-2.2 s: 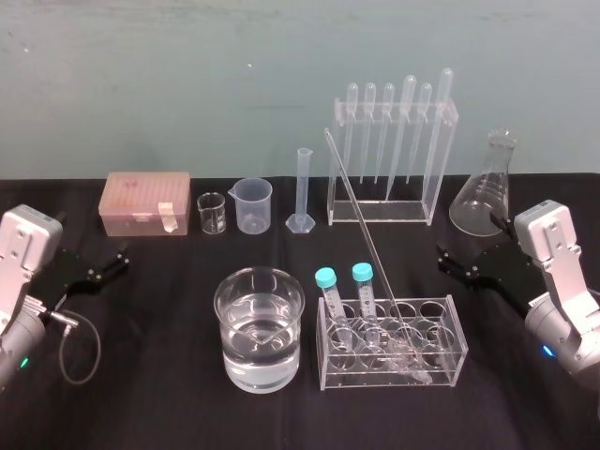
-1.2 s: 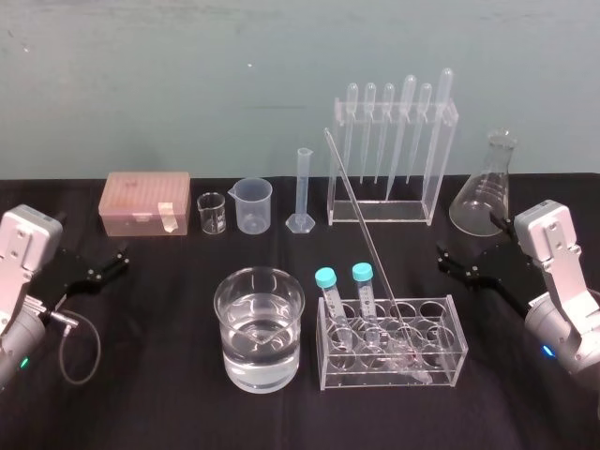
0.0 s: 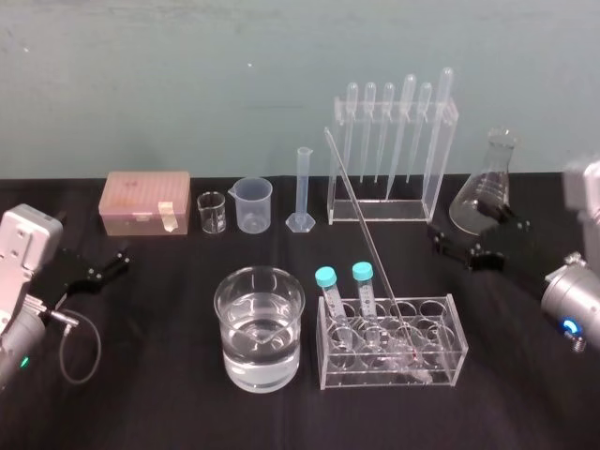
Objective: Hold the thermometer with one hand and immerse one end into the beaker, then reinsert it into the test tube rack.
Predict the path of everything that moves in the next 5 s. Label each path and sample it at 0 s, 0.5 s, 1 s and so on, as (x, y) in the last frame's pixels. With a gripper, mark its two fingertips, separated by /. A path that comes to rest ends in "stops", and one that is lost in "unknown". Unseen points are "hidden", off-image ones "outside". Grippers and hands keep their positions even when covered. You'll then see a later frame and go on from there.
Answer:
glass thermometer: (372, 246) (372, 246) (372, 246) (372, 246) (372, 246) (371, 246) (371, 241) (378, 204) (396, 157) (337, 109) (281, 123)
robot's right gripper: (423, 225)/(470, 203) (356, 203)/(392, 173) (313, 197)/(349, 167) (307, 199)/(343, 167) (314, 192)/(337, 172) (325, 185)/(332, 179) (328, 183)/(331, 181) (349, 134)/(352, 132) (391, 110)/(394, 108) outside (207, 70)/(209, 67)

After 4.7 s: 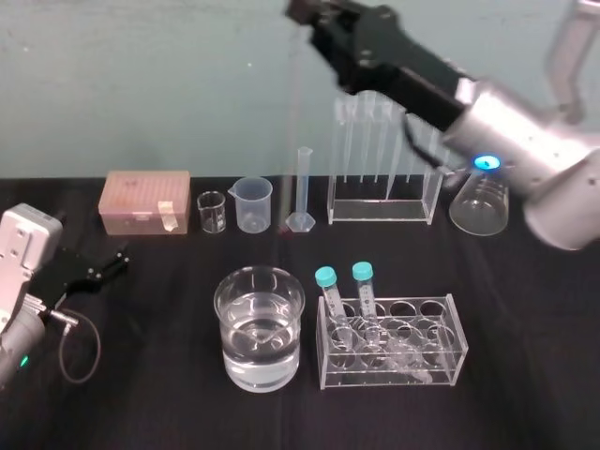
glass thermometer: (293, 87) (272, 147) (250, 207) (245, 235) (248, 240) (248, 242) (246, 242) (245, 243) stops
robot's right gripper: outside (203, 112)/(205, 109) (211, 165)/(213, 161) (216, 177)/(218, 174) (220, 181)/(222, 178) (217, 183)/(219, 179) (217, 183)/(219, 179) (216, 186)/(218, 182) stops

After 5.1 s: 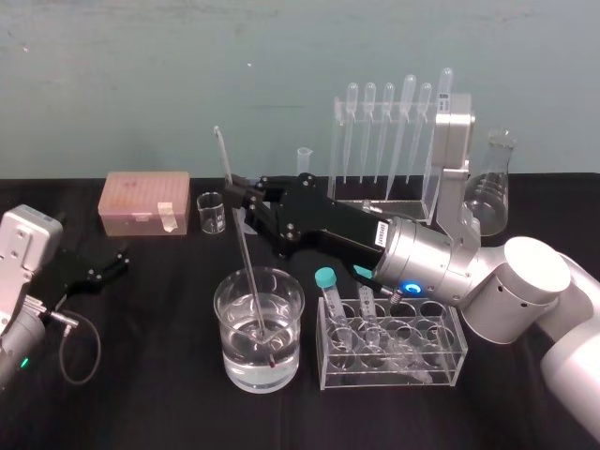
glass thermometer: (244, 247) (245, 247) (246, 247) (248, 246) (249, 246) (249, 246) (250, 224) (251, 187) (253, 149) (285, 142) (337, 154)
robot's right gripper: (215, 189)/(217, 185) (216, 189)/(218, 185) (217, 190)/(219, 186) (219, 189)/(221, 185) (220, 187)/(222, 184) (220, 188)/(222, 184) (219, 188)/(221, 184) (220, 185)/(222, 181) (223, 141)/(225, 137) outside outside

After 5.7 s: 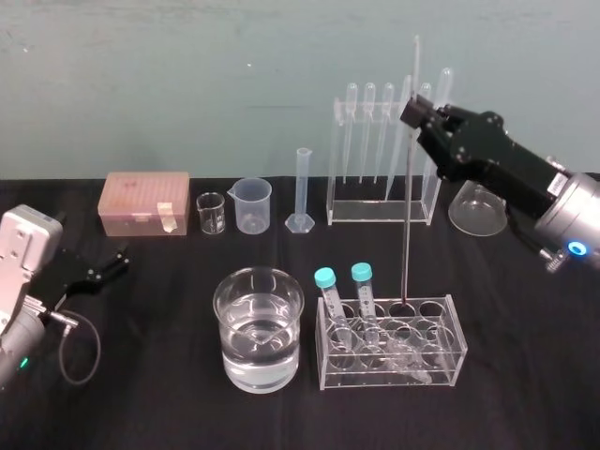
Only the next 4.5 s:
glass thermometer: (410, 172) (401, 194) (399, 206) (396, 218) (394, 230) (395, 233) (379, 241) stops
robot's right gripper: (397, 106)/(400, 103) (388, 129)/(391, 127) (385, 158)/(388, 156) (382, 163)/(385, 161) (376, 169)/(378, 167) (374, 170)/(377, 168) (366, 172)/(380, 162) (356, 177)/(388, 155) (438, 192)/(491, 174) (437, 236)/(488, 218)

